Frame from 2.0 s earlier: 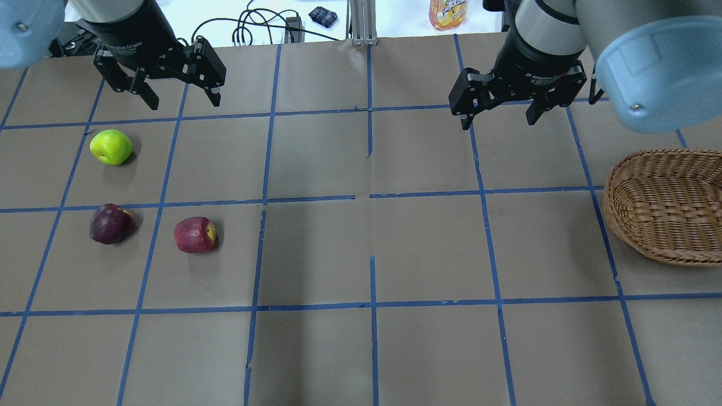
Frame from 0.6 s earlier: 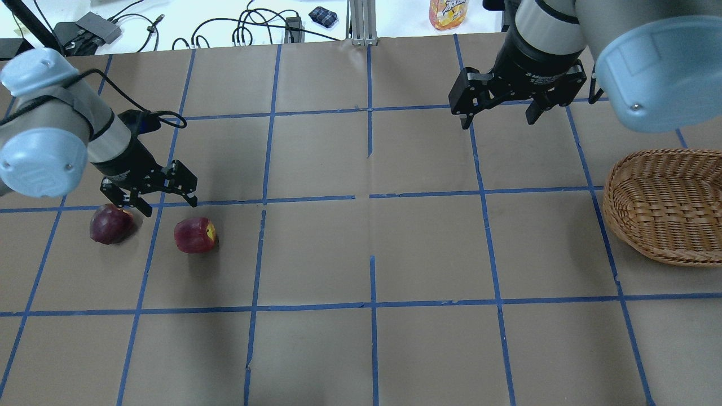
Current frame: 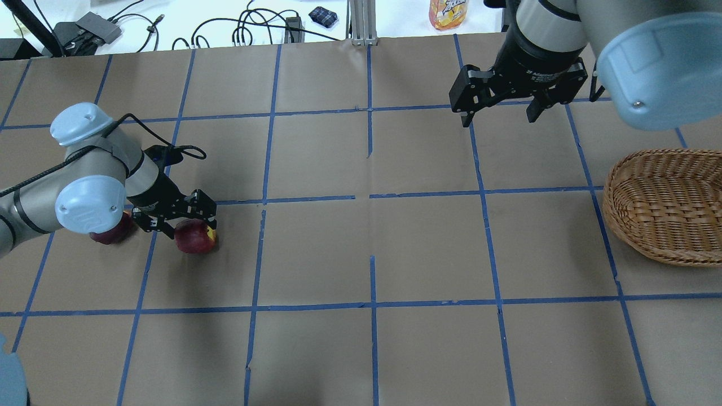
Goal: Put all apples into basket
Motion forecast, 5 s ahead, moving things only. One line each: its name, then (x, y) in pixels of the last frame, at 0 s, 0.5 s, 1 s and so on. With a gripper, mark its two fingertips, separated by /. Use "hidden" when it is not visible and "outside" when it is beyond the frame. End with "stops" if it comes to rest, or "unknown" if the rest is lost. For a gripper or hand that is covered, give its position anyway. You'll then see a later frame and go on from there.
red apple: (195, 235) (192, 219) (256, 204) (330, 189) (371, 176) (371, 176) (371, 176) (371, 176) (371, 176) (372, 175) (376, 166)
robot's left gripper: (177, 235)/(214, 226) (185, 234)/(213, 226) (254, 181)/(283, 169) (339, 182)/(368, 172) (337, 172)/(374, 160) (236, 131)/(274, 115) (106, 159)/(143, 156) (89, 186)/(118, 192) (91, 201)/(119, 207) (93, 220)/(120, 225) (96, 224)/(123, 229)
robot's right gripper: (466, 121)/(526, 118) (466, 121)/(526, 117) (468, 121)/(528, 117) (467, 120)/(527, 117) (467, 121)/(527, 118) (465, 124)/(525, 121) (426, 131)/(478, 132) (360, 150)/(404, 153) (351, 167)/(391, 166) (355, 174)/(392, 171) (363, 164)/(392, 160)

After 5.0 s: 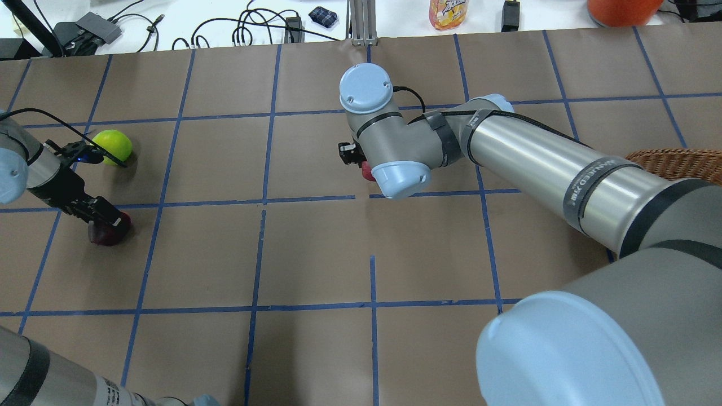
red apple: (376, 166) (464, 131) (583, 149) (687, 179) (719, 201) (719, 207) (720, 210) (720, 211) (720, 211) hidden hidden
dark purple apple: (109, 227) (104, 217) (121, 196) (182, 178) (289, 174) (350, 177) (356, 181) (359, 184) stops
robot's left gripper: (96, 224)/(123, 229) (95, 216)/(119, 221) (90, 199)/(117, 203) (164, 172)/(196, 172) (279, 173)/(313, 166) (346, 186)/(376, 174) (326, 184)/(362, 169) (191, 136)/(229, 120) (74, 139)/(111, 138) (67, 136)/(102, 139) (89, 145)/(120, 147)
robot's right gripper: (363, 164)/(392, 160) (438, 127)/(471, 122) (560, 139)/(596, 133) (669, 177)/(704, 171) (717, 197)/outside (720, 196)/outside (688, 170)/outside (582, 147)/(626, 143) (461, 140)/(505, 143) (364, 152)/(405, 160) (338, 175)/(377, 178)

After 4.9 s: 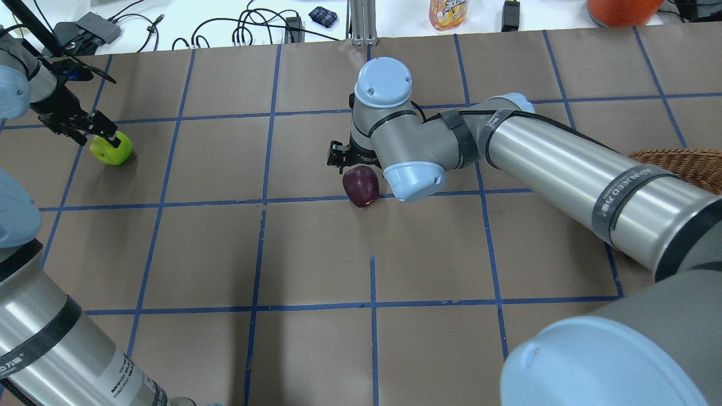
dark purple apple: (360, 186) (358, 184) (369, 174) (483, 139) (644, 147) (685, 197) (695, 204) (692, 200) (694, 204) (694, 204) hidden
green apple: (111, 147) (110, 146) (106, 142) (101, 138) (100, 138) (130, 128) (214, 126) (303, 129) (356, 145) (364, 161) (364, 164)
robot's left gripper: (85, 143)/(116, 145) (94, 150)/(125, 151) (91, 146)/(119, 147) (86, 141)/(114, 142) (86, 140)/(114, 141) (111, 132)/(142, 129) (197, 133)/(231, 122) (291, 140)/(324, 122) (344, 157)/(375, 140) (349, 171)/(381, 156) (310, 141)/(347, 128)
robot's right gripper: (343, 170)/(383, 174) (339, 184)/(376, 183) (353, 172)/(386, 170) (456, 133)/(494, 132) (612, 148)/(650, 142) (671, 192)/(712, 185) (676, 196)/(719, 188) (607, 160)/(651, 149) (515, 153)/(561, 150) (450, 160)/(494, 160) (426, 148)/(469, 147)

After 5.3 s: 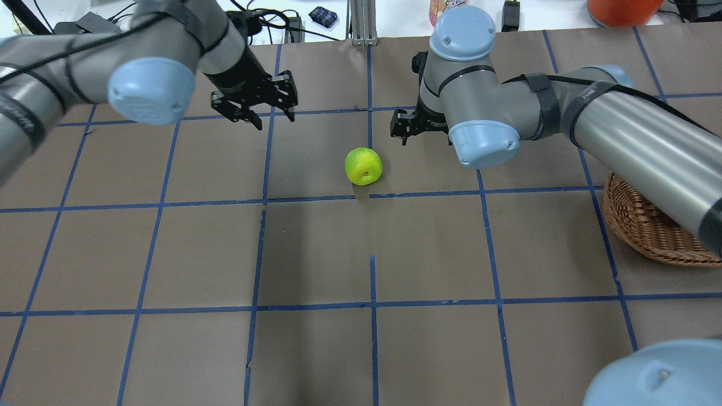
green apple: (363, 166) (363, 166) (363, 167) (364, 164) (427, 147) (543, 141) (639, 167) (648, 207) (644, 214) stops
robot's left gripper: (260, 127)/(293, 117) (164, 128)/(166, 128) (145, 131)/(145, 131) (172, 126)/(172, 126) (192, 123)/(192, 123) (188, 109)/(205, 107) (166, 99)/(219, 94) (151, 101)/(208, 95) stops
robot's right gripper: (406, 142)/(448, 142) (357, 149)/(397, 150) (346, 164)/(384, 163) (343, 168)/(378, 165) (387, 142)/(424, 141) (527, 139)/(567, 130) (620, 172)/(659, 161) (635, 196)/(680, 186) (654, 156)/(709, 150) (588, 119)/(654, 121) (520, 112)/(584, 116)

